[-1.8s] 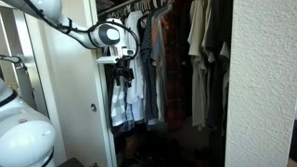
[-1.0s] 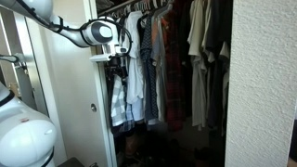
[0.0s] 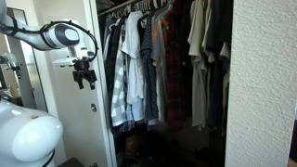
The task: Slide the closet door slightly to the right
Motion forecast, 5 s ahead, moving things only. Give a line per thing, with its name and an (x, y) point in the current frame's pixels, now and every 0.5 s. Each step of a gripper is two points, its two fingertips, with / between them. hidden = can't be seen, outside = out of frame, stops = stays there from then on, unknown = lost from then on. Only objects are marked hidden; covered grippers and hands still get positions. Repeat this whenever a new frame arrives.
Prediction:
gripper: (93, 89)/(83, 89) (89, 99)/(79, 98) (90, 101)/(80, 100) (87, 106)/(77, 106) (84, 108)/(75, 108) (92, 111)/(83, 112) (103, 113)/(94, 114) (104, 113)/(95, 113) (100, 108)/(91, 108) (98, 107)/(89, 108) (96, 108)/(88, 109)

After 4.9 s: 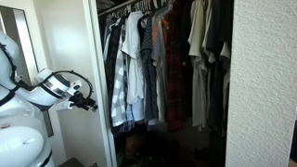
gripper: (97, 108)/(88, 109) (95, 109)/(89, 110) (96, 109)/(91, 110) (98, 109)/(92, 110) (100, 110)/(94, 111) (104, 112)/(97, 113) (105, 113)/(98, 115) (108, 114)/(104, 115) (111, 113)/(108, 115) (97, 114)/(92, 114) (87, 111)/(81, 110)

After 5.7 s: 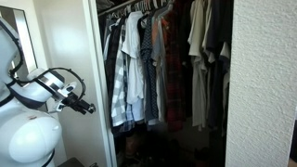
white sliding closet door: (74, 84) (74, 84) (74, 84) (74, 84) (75, 84) (75, 85) (77, 85) (79, 85) (83, 85) (87, 86) (90, 86)
gripper: (92, 112)/(85, 113) (100, 112)/(92, 114) (103, 111)/(95, 111) (103, 111)/(95, 112) (103, 112)/(95, 112) (105, 113)/(98, 113) (109, 114)/(102, 115) (114, 115)/(108, 116) (118, 116)/(115, 117) (118, 114)/(118, 116) (117, 107)/(121, 110)

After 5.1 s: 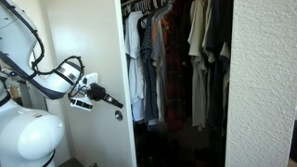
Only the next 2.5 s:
gripper: (117, 104)/(122, 107) (113, 91)/(120, 97) (103, 80)/(108, 87) (96, 75)/(96, 80) (90, 72)/(85, 75) (85, 70)/(78, 73)

